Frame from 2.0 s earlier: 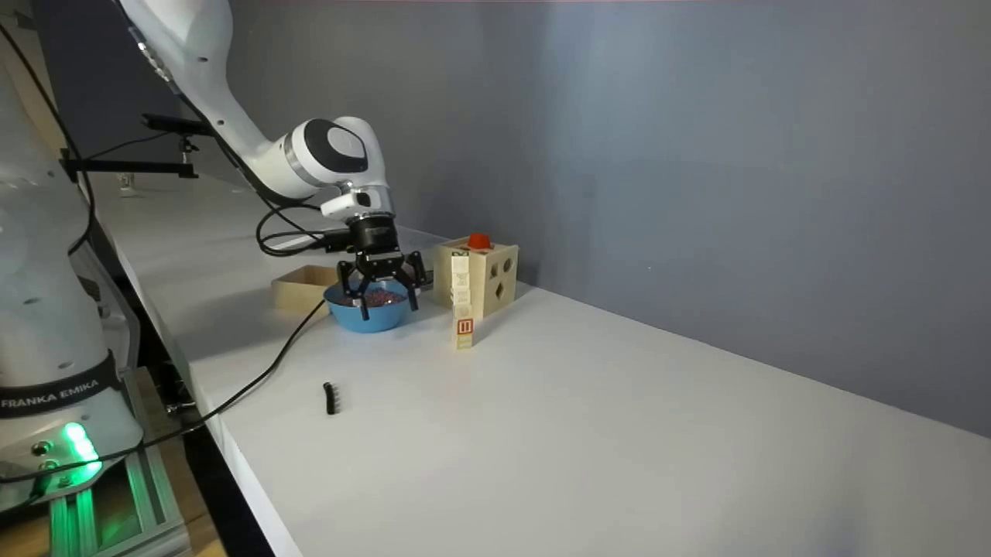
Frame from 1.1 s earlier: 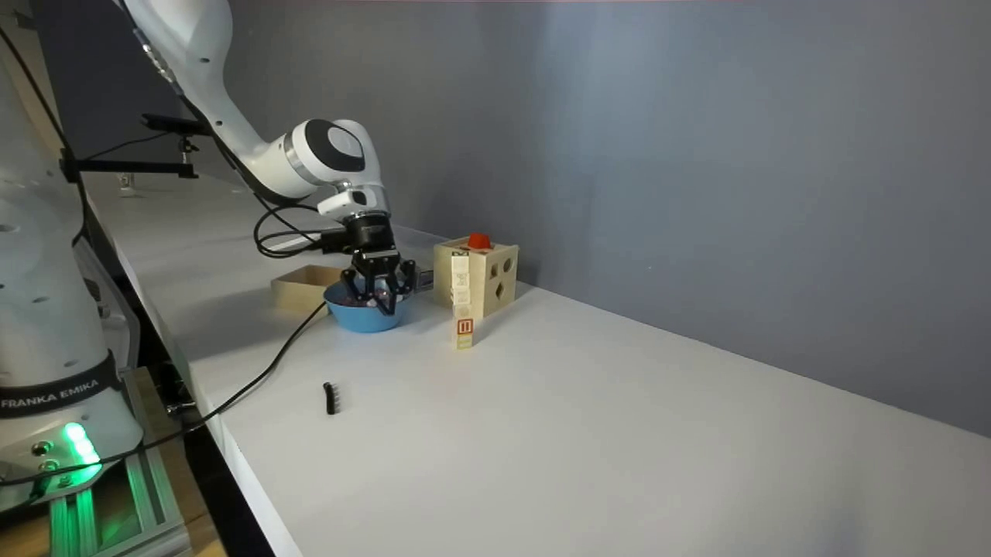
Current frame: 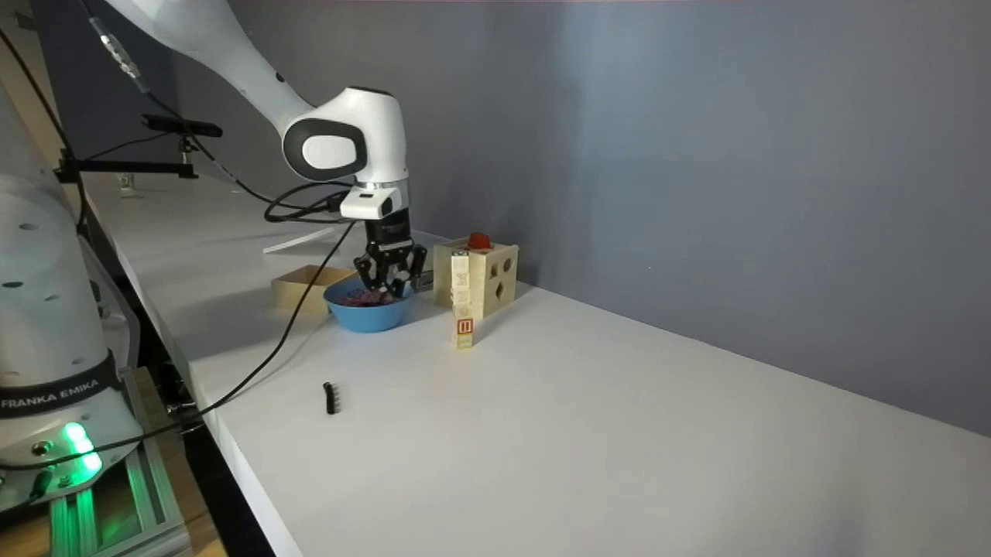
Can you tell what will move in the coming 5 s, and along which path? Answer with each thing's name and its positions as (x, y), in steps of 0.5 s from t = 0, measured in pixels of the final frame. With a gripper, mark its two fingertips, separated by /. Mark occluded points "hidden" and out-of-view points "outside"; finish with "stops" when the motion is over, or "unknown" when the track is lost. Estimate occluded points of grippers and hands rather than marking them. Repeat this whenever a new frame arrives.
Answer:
gripper: (395, 299)/(400, 298) (383, 284)/(387, 283) (378, 281)/(382, 279) (395, 282)/(399, 280) (399, 285)/(403, 282) (395, 287)/(399, 284) (396, 299)/(399, 296) (395, 298)/(398, 295) (397, 295)/(400, 293) (403, 280)/(406, 277) (400, 278)/(403, 275)

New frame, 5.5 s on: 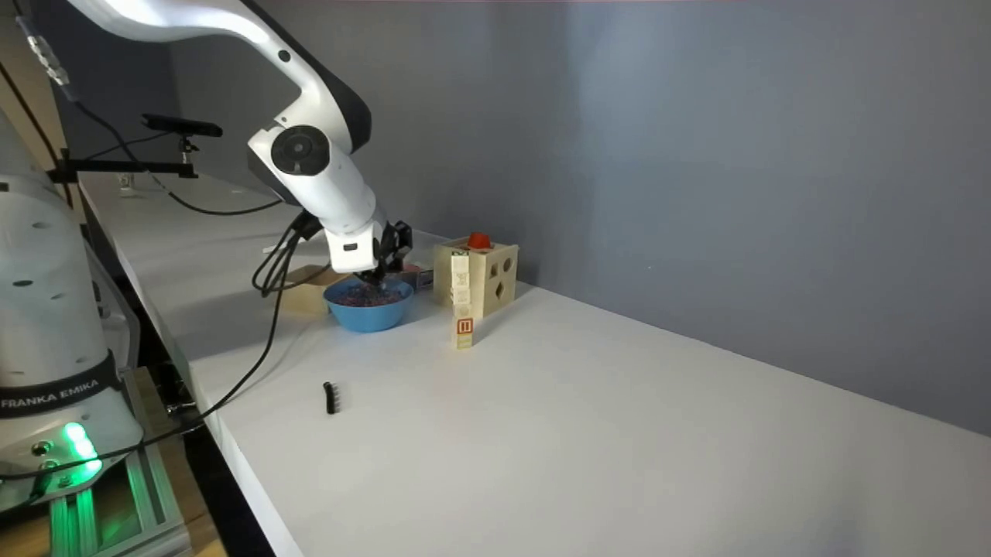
metal spoon: (381, 280) (378, 274) (370, 268) (360, 265) (349, 263) (343, 261) (355, 257) (376, 261) (389, 273) (395, 286) (394, 292)
gripper: (396, 273)/(399, 269) (392, 267)/(395, 263) (383, 260)/(385, 257) (369, 258)/(371, 255) (362, 259)/(363, 256) (363, 244)/(363, 240) (379, 239)/(380, 235) (401, 244)/(403, 240) (409, 257)/(412, 253) (416, 273)/(418, 270) (407, 286)/(409, 283)

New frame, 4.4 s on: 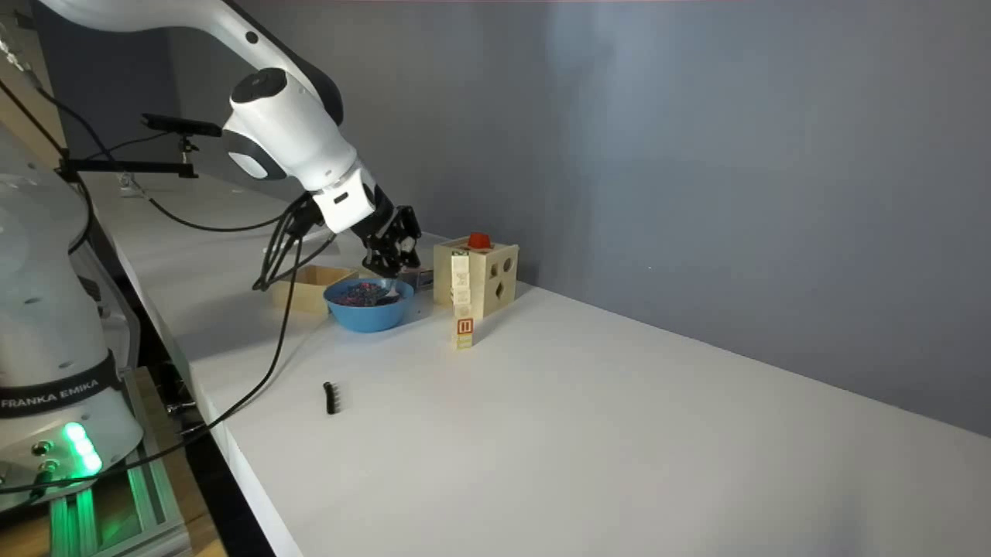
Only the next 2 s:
gripper: (414, 269)/(416, 266) (410, 284)/(412, 280) (398, 300)/(407, 286) (401, 299)/(421, 267) (398, 293)/(419, 259)

